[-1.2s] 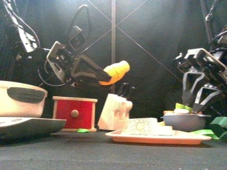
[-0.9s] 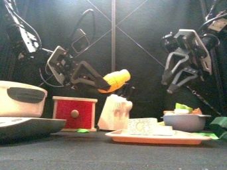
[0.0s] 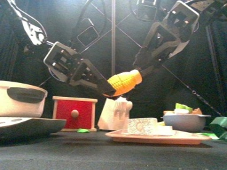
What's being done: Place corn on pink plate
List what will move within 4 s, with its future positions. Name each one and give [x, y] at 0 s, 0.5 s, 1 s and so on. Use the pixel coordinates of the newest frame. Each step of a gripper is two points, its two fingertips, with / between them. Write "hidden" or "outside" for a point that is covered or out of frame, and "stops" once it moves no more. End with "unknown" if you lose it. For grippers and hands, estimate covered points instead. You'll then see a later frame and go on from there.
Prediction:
yellow toy corn: [122, 83] [127, 78] [128, 84] [136, 98] [144, 111] [166, 122] [169, 125] [160, 124] [151, 122]
robot's left gripper: [118, 91]/[112, 87] [122, 88]/[117, 83] [121, 88]/[118, 79] [112, 90]/[113, 81] [111, 90]/[111, 82] [110, 92]/[110, 84] [108, 93]/[108, 86] [105, 91]/[106, 84] [105, 89]/[106, 82]
robot's right gripper: [141, 56]/[136, 71] [138, 64]/[133, 75] [140, 73]/[138, 81] [156, 81]/[160, 86] [151, 101]/[159, 102] [148, 98]/[157, 102] [153, 120]/[162, 125] [139, 114]/[155, 120] [127, 117]/[148, 123]

